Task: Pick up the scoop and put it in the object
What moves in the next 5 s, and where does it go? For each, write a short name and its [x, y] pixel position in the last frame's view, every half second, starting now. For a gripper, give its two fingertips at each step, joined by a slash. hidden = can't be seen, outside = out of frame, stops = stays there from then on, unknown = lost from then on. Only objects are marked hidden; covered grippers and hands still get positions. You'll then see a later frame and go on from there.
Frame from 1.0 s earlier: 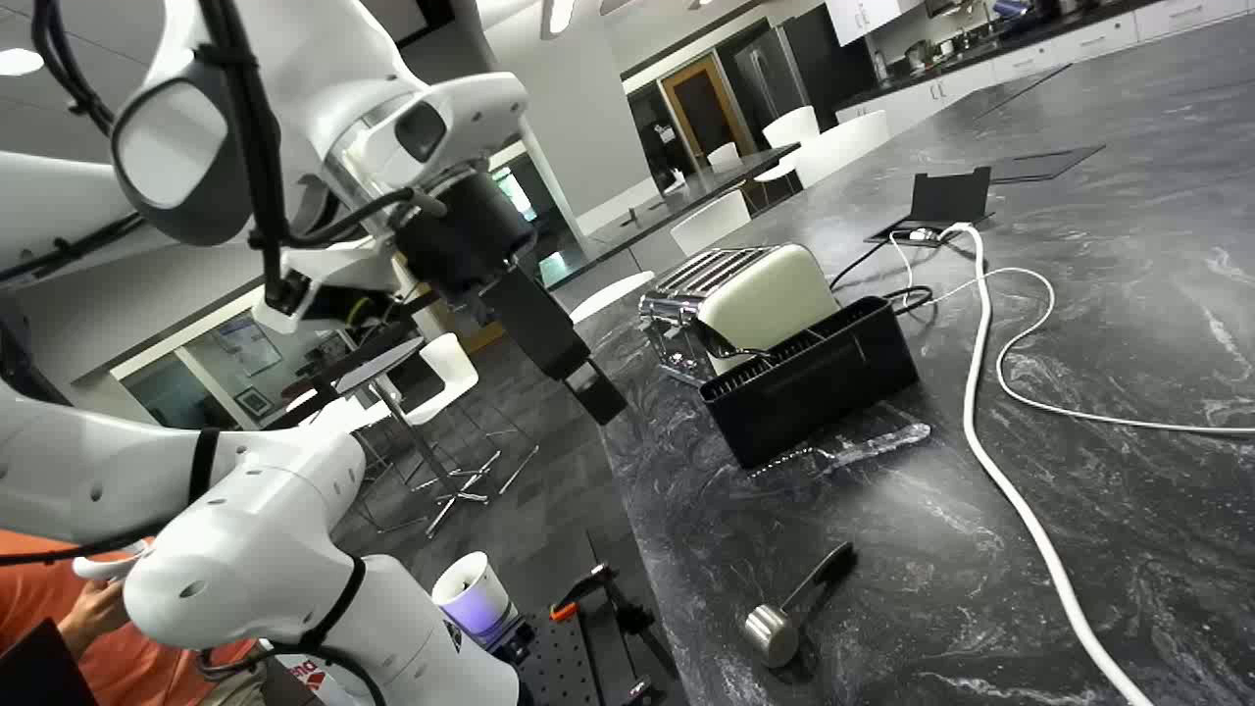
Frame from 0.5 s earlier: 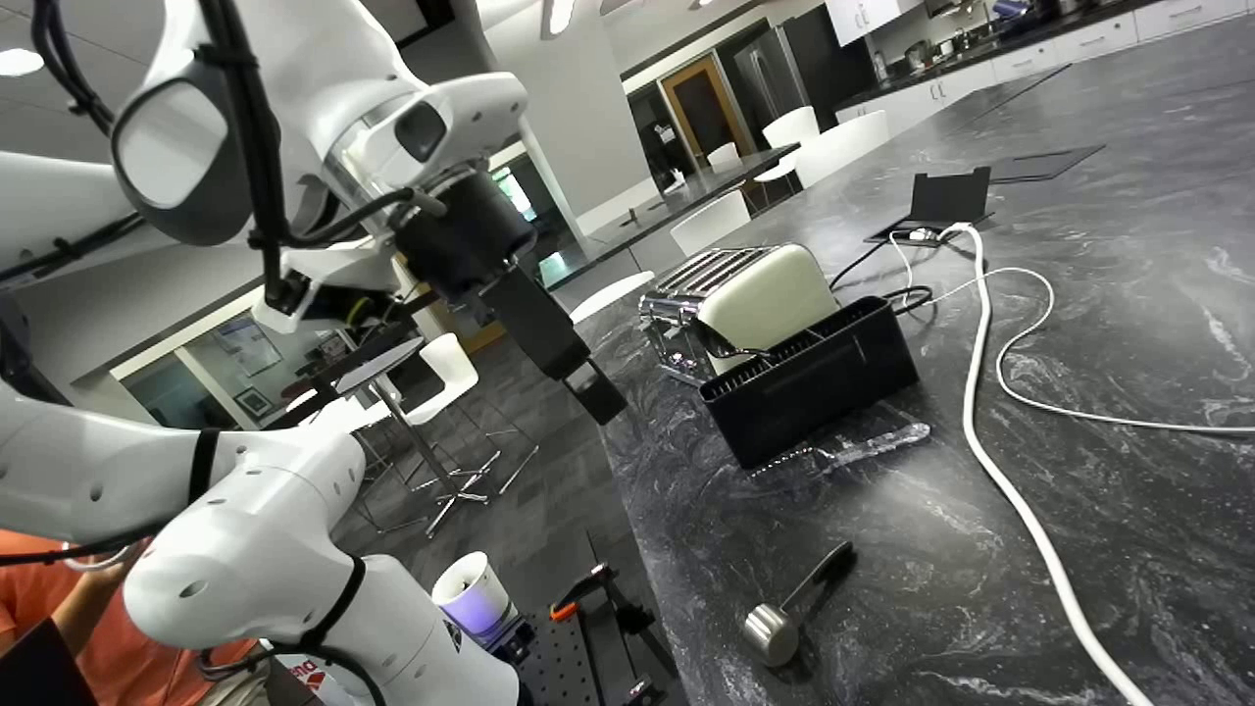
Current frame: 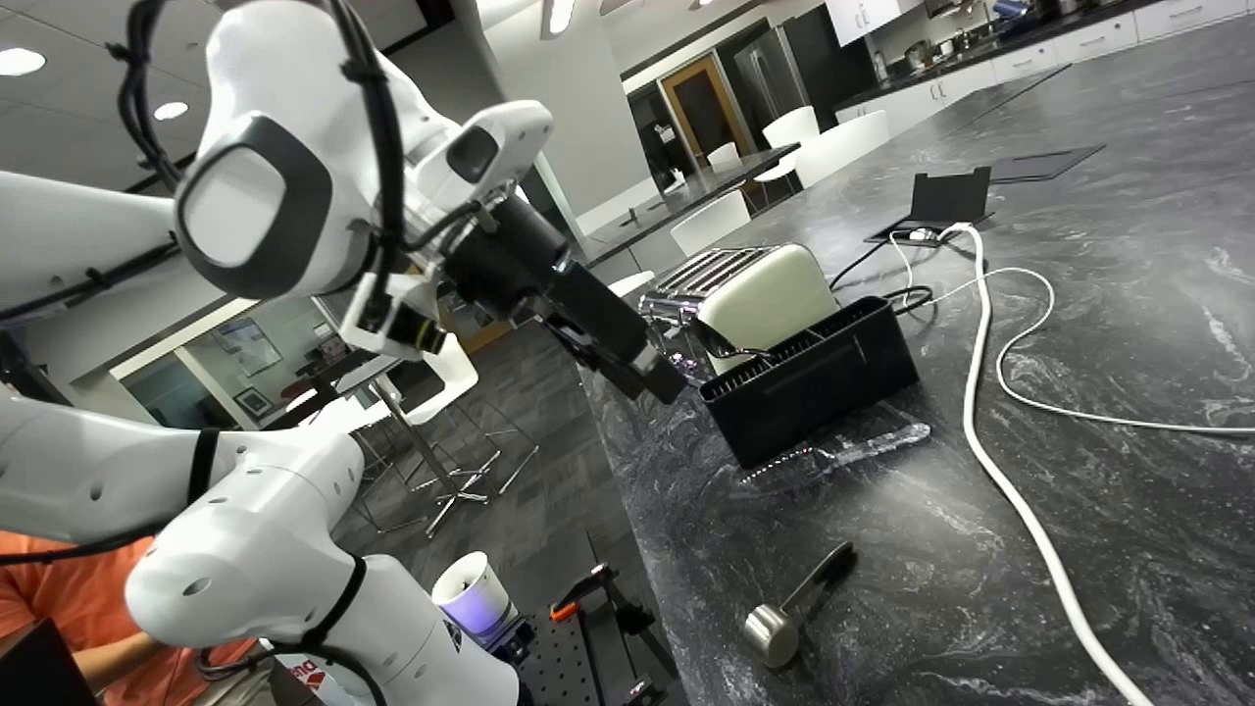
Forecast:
metal scoop with black handle: [798, 606] [798, 606] [798, 606] [798, 606] [798, 606] [798, 606] [798, 606] [789, 574] [764, 479] [738, 385] [724, 298]
gripper: [681, 388]/[644, 390] [779, 420]/[720, 430] [802, 569]/[731, 557] [804, 622]/[733, 598] [801, 629]/[735, 595] [810, 606]/[743, 578] [813, 612]/[763, 593] [800, 604]/[791, 601] [794, 567]/[792, 567] [757, 378]/[755, 379] [734, 273]/[733, 274]

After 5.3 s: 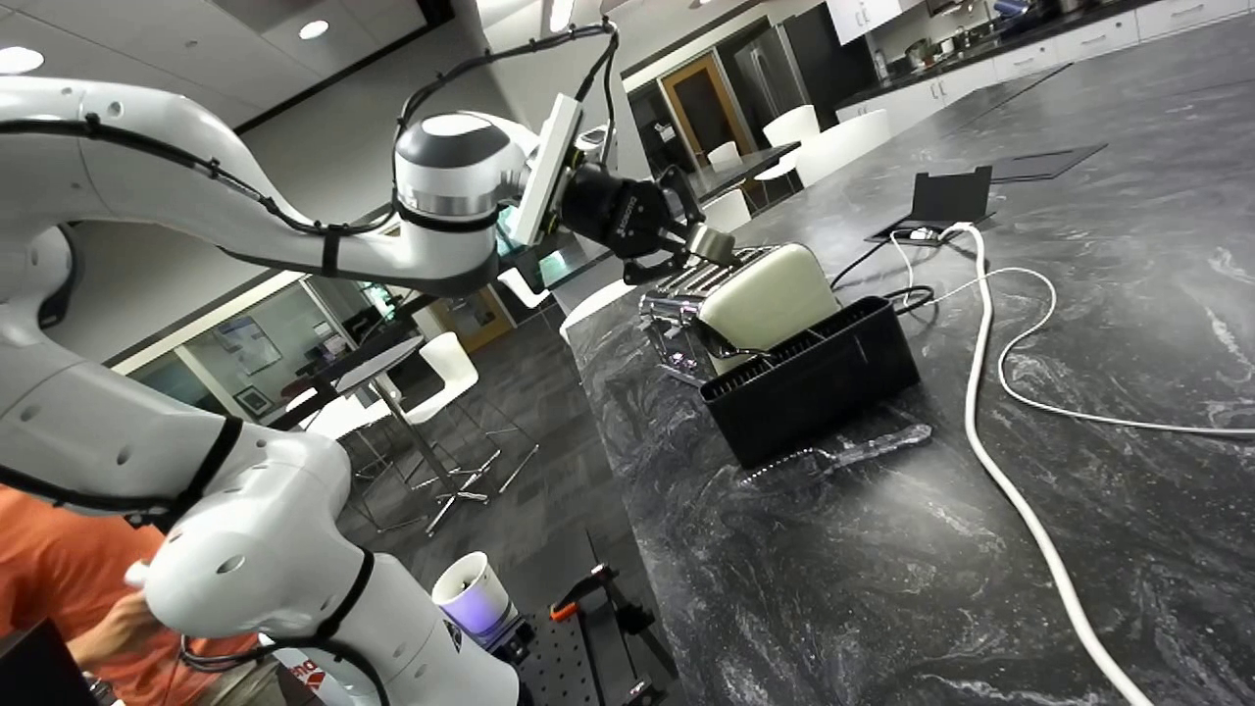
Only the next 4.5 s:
metal scoop with black handle: [716, 251] [715, 249] [728, 225] [796, 244] [832, 259] [847, 271] [850, 282] [853, 292] [856, 303] [858, 314]
gripper: [730, 260]/[729, 261] [727, 260]/[726, 261] [738, 241]/[737, 242] [804, 257]/[804, 258] [843, 265]/[842, 266] [857, 290]/[857, 291] [859, 297]/[858, 298] [848, 278]/[833, 299] [849, 229]/[814, 276] [840, 153]/[788, 214]

